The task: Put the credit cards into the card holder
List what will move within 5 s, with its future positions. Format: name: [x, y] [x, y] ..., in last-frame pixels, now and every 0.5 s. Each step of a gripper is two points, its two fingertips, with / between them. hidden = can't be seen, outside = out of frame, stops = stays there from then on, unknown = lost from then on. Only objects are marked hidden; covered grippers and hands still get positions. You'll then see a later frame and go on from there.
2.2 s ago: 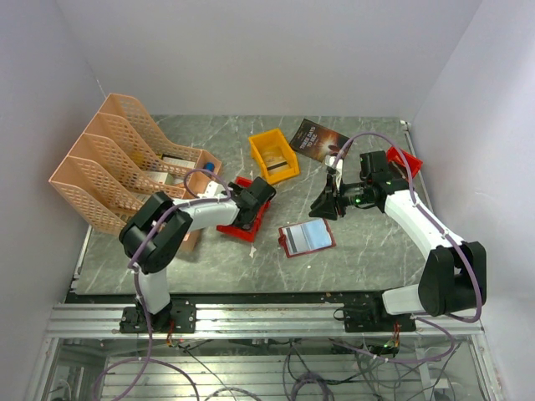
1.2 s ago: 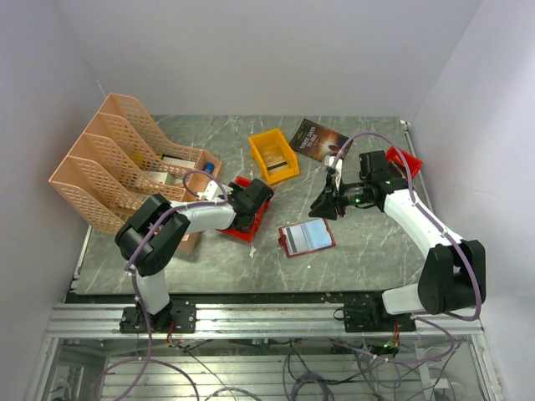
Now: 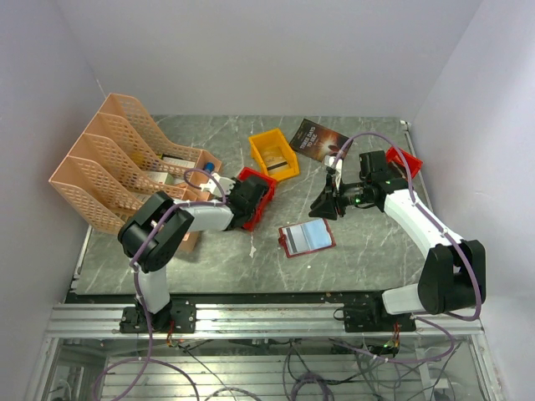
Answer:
robot's left gripper: [250, 194]/[253, 187] [253, 186]/[256, 180] [253, 188]/[256, 182] [255, 185]/[255, 185] [252, 179]/[252, 179] [245, 182]/[245, 182] [246, 184]/[246, 184] stops

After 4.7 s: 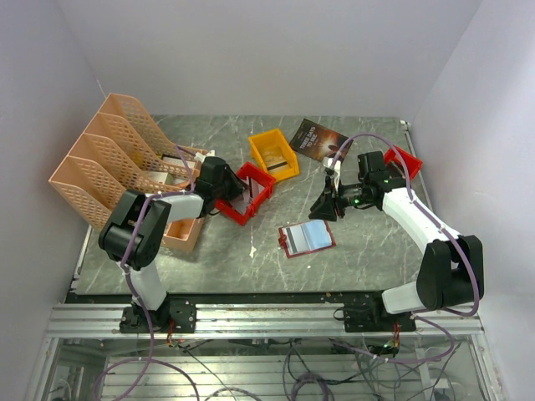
silver-white credit card: [243, 190] [242, 188] [240, 186] [235, 181] [258, 200] [287, 225] [299, 232] [299, 229] [299, 228] [297, 226] [290, 227]
robot's left gripper: [247, 189]/[248, 188] [246, 188]/[246, 188] [245, 188]/[245, 188] [232, 176]/[232, 176] [257, 195]/[257, 195] [286, 220]/[286, 220] [299, 220]/[299, 220] [288, 214]/[296, 227] [289, 223]/[292, 228] [297, 225]/[297, 225] [282, 223]/[282, 223]
robot's right gripper: [309, 216]/[310, 210] [309, 216]/[310, 210] [309, 216]/[310, 210] [309, 217]/[310, 211] [311, 218]/[311, 206] [310, 237]/[305, 217] [304, 242]/[300, 232] [300, 242]/[300, 241] [302, 241]/[301, 240] [301, 241]/[301, 240] [312, 231]/[312, 210]

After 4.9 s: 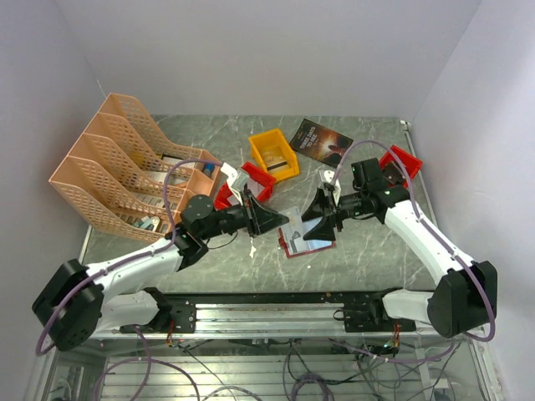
silver-white credit card: [292, 224] [285, 238] [279, 249] [281, 252] [283, 257] [290, 258] [300, 254] stops
open red card holder: [307, 237] [307, 237] [307, 237] [307, 240] [308, 246] [308, 250] stops
robot's left gripper: [288, 220]/[288, 220] [270, 247]/[270, 247] [274, 244]/[274, 244] [273, 244]/[273, 244] [278, 248]/[278, 248] [285, 253]/[285, 253] [296, 252]/[296, 252] [298, 246]/[298, 246] stops
robot's right gripper: [303, 237]/[301, 220] [315, 226]/[314, 219] [307, 216]/[307, 215] [302, 215]/[301, 214] [300, 229]/[300, 228] [309, 221]/[308, 217] [325, 237]/[325, 231] [327, 244]/[328, 238] [329, 245]/[330, 239] stops

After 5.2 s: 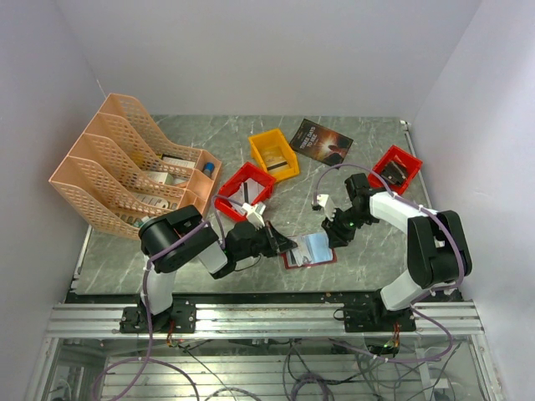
robot's right gripper: [330, 247]/[332, 241] [330, 247]/[332, 241] [330, 247]/[332, 241] [330, 247]/[332, 240] [330, 246]/[332, 240] [330, 246]/[332, 240] [330, 246]/[332, 240] [328, 246]/[331, 240] [328, 246]/[330, 240] [328, 246]/[330, 240] [326, 236]/[328, 228]

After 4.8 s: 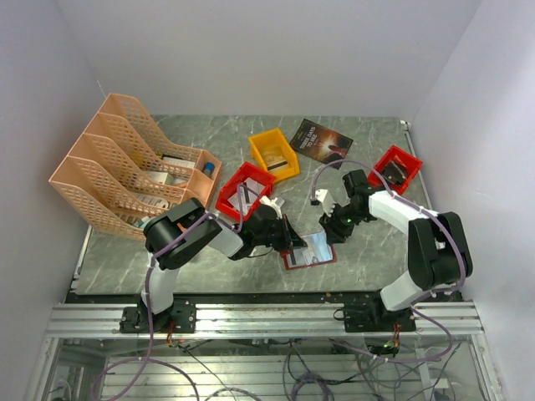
robot's right gripper: [328, 242]/[331, 235] [316, 252]/[314, 247] [303, 261]/[302, 260] [299, 257]/[298, 255] [299, 254]/[298, 253] [302, 255]/[302, 253] [306, 254]/[306, 252] [312, 249]/[311, 248] [315, 239]/[315, 236] [324, 236]/[324, 235] [328, 243]/[328, 241]

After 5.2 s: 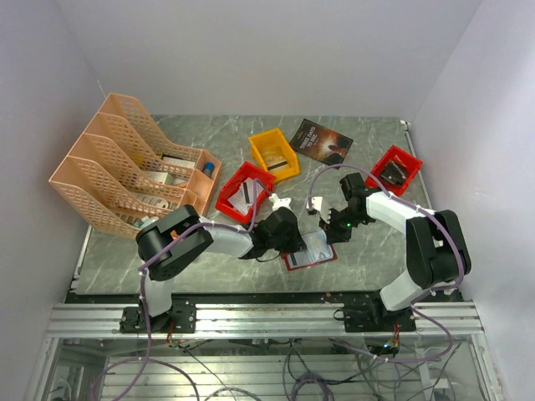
robot's left gripper: [305, 248]/[305, 248] [308, 246]/[308, 246] [307, 244]/[307, 244] [287, 234]/[293, 235] [289, 241]/[294, 241] [307, 246]/[312, 247] [308, 252]/[311, 253] [309, 252]/[311, 252] [309, 251]/[310, 251] [309, 251]/[309, 251] [313, 248]/[313, 248]
robot's right gripper: [328, 243]/[328, 242] [328, 243]/[328, 242] [332, 240]/[332, 237] [323, 233]/[325, 227] [323, 241]/[325, 237] stops

